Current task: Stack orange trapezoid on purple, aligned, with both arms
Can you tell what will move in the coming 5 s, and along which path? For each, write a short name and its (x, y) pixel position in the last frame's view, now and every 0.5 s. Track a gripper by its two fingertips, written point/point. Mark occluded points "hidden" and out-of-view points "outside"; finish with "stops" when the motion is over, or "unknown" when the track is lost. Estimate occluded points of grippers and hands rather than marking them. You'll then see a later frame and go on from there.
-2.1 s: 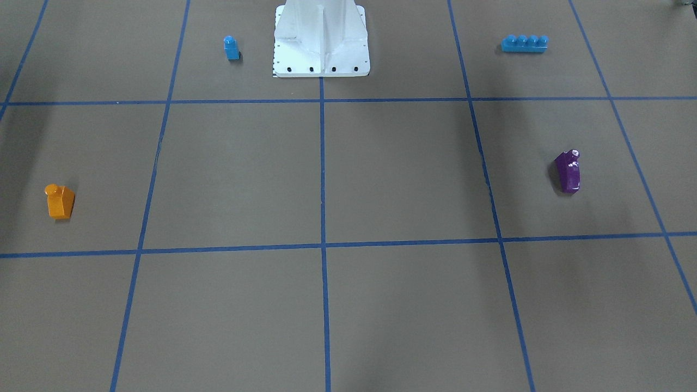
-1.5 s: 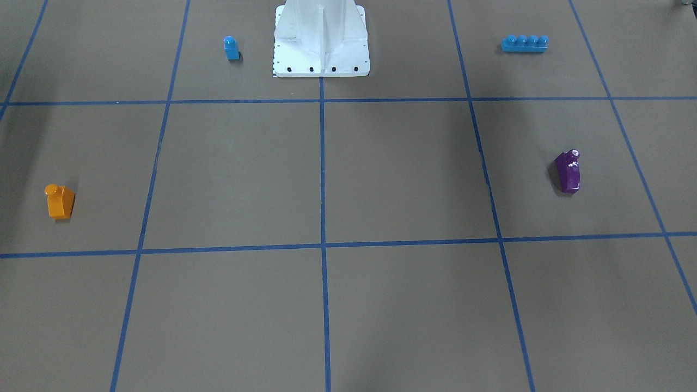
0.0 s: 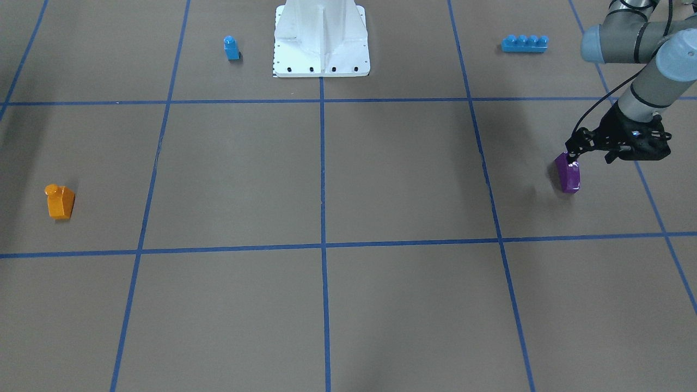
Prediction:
purple trapezoid block: (567, 172) (566, 172) (565, 171) (507, 181) (433, 193) (351, 211) (327, 214) (322, 212) stops
robot's left gripper: (605, 162)/(569, 162) (587, 168)/(557, 167) (571, 167)/(557, 166) (548, 170)/(535, 167) (450, 192)/(435, 186) (356, 206)/(343, 199) (336, 215)/(324, 208) (332, 211)/(320, 203) (338, 216)/(306, 196) (361, 214)/(322, 193) (402, 187)/(359, 169)
robot's right gripper: outside outside outside outside outside outside outside outside outside outside (35, 183)/outside

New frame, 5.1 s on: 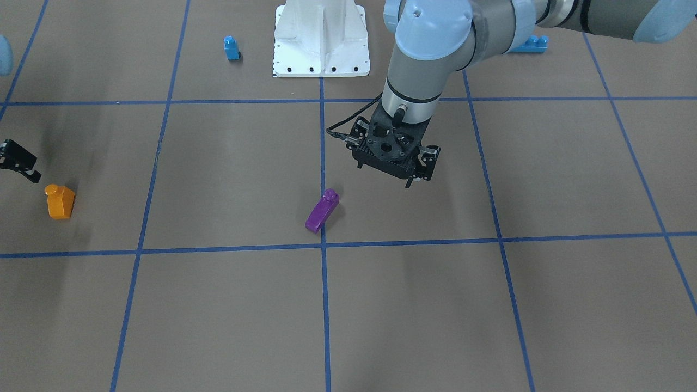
orange trapezoid block: (60, 201) (60, 201) (60, 201) (60, 202) (62, 203) (73, 209) (170, 202) (267, 196) (314, 192) (320, 191) (321, 192)
robot's left gripper: (405, 186)/(362, 167) (409, 185)/(365, 167) (415, 186)/(371, 168) (415, 185)/(372, 168) (417, 182)/(374, 165) (426, 179)/(384, 162) (454, 185)/(411, 168) (533, 196)/(488, 179) (594, 197)/(547, 179) stops
robot's right gripper: (49, 184)/(9, 187) (79, 192)/(40, 196) (87, 199)/(49, 202) (88, 200)/(55, 202) (84, 202)/(70, 203) (94, 207)/(79, 208) (178, 211)/(162, 209) (298, 201)/(284, 194) (338, 188)/(326, 180) (336, 193)/(325, 184) (336, 197)/(326, 188)

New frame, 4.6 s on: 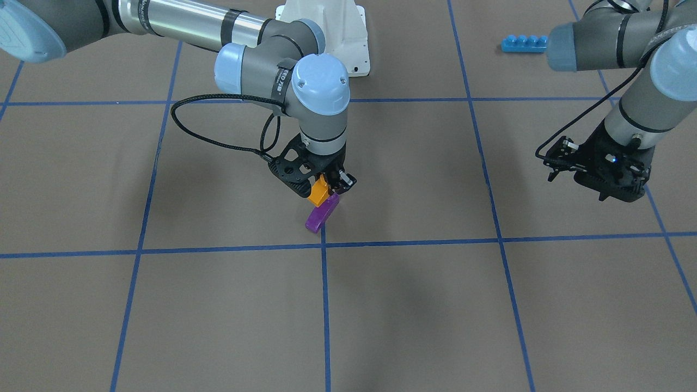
robot's left gripper: (599, 198)/(552, 180) (598, 198)/(552, 180) (598, 198)/(552, 180) (598, 198)/(552, 180) (598, 199)/(552, 181) (597, 199)/(551, 181) (597, 199)/(550, 181) (623, 198)/(575, 179) outside/(661, 158) outside/(689, 144) outside/(696, 137)
robot's right gripper: (335, 193)/(324, 185) (337, 197)/(326, 189) (339, 199)/(328, 190) (338, 199)/(327, 190) (338, 203)/(327, 194) (343, 204)/(329, 194) (355, 203)/(323, 182) (299, 163)/(256, 147) (116, 177)/(63, 170) outside outside

